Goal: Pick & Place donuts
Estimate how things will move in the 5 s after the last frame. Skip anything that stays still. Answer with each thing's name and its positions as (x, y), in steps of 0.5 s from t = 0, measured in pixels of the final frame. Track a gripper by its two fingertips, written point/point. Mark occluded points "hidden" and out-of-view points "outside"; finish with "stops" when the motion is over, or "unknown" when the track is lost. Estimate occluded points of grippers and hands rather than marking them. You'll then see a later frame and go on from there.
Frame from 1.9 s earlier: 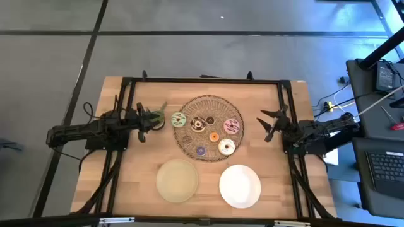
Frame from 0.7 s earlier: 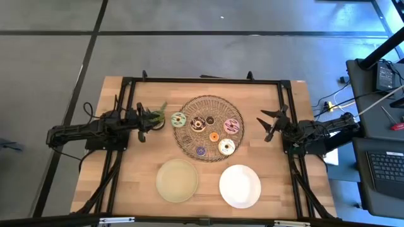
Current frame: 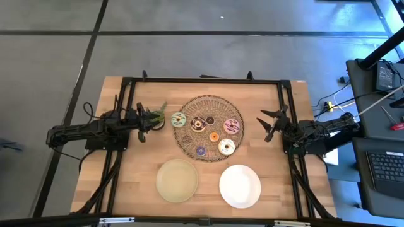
robot's right gripper: (257, 117)/(261, 111) (257, 117)/(261, 111) (257, 118)/(260, 111) (256, 122)/(258, 116) (256, 122)/(258, 115) (261, 115)/(263, 108) (249, 111)/(253, 106) (234, 119)/(239, 115) (233, 125)/(238, 121) (233, 124)/(236, 122) (234, 120)/(234, 119)

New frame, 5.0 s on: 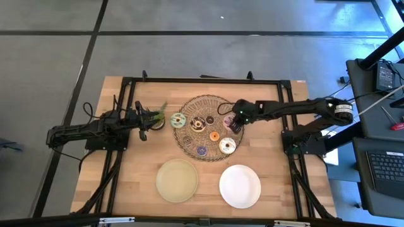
pink frosted donut: (232, 124) (233, 149) (231, 174) (230, 184) stops
white sprinkled donut: (227, 146) (227, 146) (227, 146) (227, 146) (227, 146) (227, 146) (227, 146) (227, 147) (228, 151) (233, 159) (239, 166)
robot's right gripper: (234, 120)/(234, 119) (235, 147)/(236, 146) (231, 173)/(231, 172) (231, 183)/(232, 182) (231, 183)/(232, 181) (230, 182)/(233, 177) (232, 147)/(236, 143) (231, 144)/(234, 140) (230, 145)/(233, 141) (232, 143)/(232, 142) (244, 164)/(244, 164)

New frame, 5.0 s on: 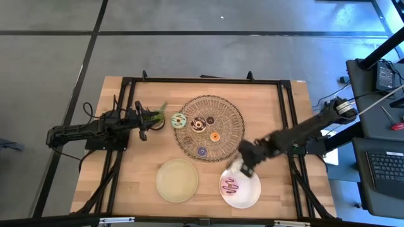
white sprinkled donut: (239, 166) (252, 184) stops
robot's left gripper: (159, 114)/(160, 119) (159, 114)/(160, 119) (159, 114)/(160, 119) (159, 114)/(160, 119) (159, 114)/(160, 120) (160, 113)/(161, 118) (175, 111)/(177, 116) (190, 125)/(190, 130) (189, 134)/(188, 140) (186, 135)/(187, 141) (187, 138)/(189, 143)
robot's right gripper: (244, 164)/(244, 164) (254, 182)/(254, 182) (254, 185)/(254, 184) (256, 185)/(258, 182) (251, 159)/(255, 155) (245, 130)/(249, 127) (231, 132)/(233, 128) (225, 112)/(226, 107) (223, 107)/(225, 103) (220, 118)/(222, 113) (218, 126)/(219, 121)

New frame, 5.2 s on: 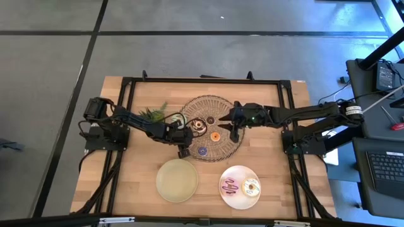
small light brown donut: (188, 141) (188, 141) (189, 141) (189, 141) (189, 141) (184, 161) (180, 171) (179, 175) stops
robot's left gripper: (188, 138)/(189, 143) (189, 140)/(189, 141) (189, 139)/(189, 141) (189, 140)/(189, 142) (190, 140)/(190, 140) (185, 162)/(185, 162) (179, 174)/(179, 174) (178, 174)/(178, 175) (178, 174)/(178, 175) (178, 170)/(179, 175) (197, 155)/(198, 160)
robot's right gripper: (218, 126)/(219, 121) (219, 136)/(219, 131) stops

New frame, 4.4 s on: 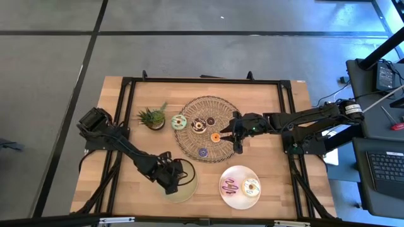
small purple donut: (203, 153) (203, 153) (203, 153) (203, 153) (203, 153) (203, 153) (203, 154) (199, 158) (176, 177) (169, 182) (169, 181)
robot's left gripper: (178, 171)/(178, 176) (192, 158)/(194, 163) (204, 146)/(206, 151) (204, 147)/(206, 152) (203, 149)/(205, 153) (203, 150)/(205, 154) (203, 153)/(204, 153) (199, 156)/(199, 156) (178, 172)/(178, 172) (169, 180)/(169, 180) (170, 177)/(170, 177)

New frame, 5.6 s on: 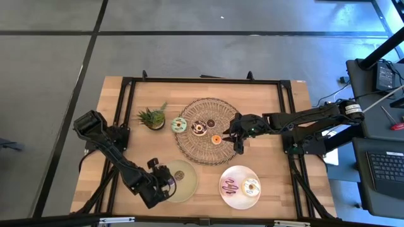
robot's left gripper: (170, 177)/(170, 178) (168, 176)/(169, 179) (178, 155)/(179, 158) (181, 142)/(182, 143) (192, 159)/(192, 161) (183, 143)/(183, 145) stops
robot's right gripper: (223, 139)/(223, 134) (223, 139)/(223, 134) (220, 138)/(220, 133) (212, 130)/(213, 122) (200, 126)/(202, 115) (198, 127)/(201, 117) (200, 126)/(202, 116) (200, 127)/(203, 119) (200, 124)/(201, 122) (196, 119)/(196, 119) (215, 154)/(215, 153)

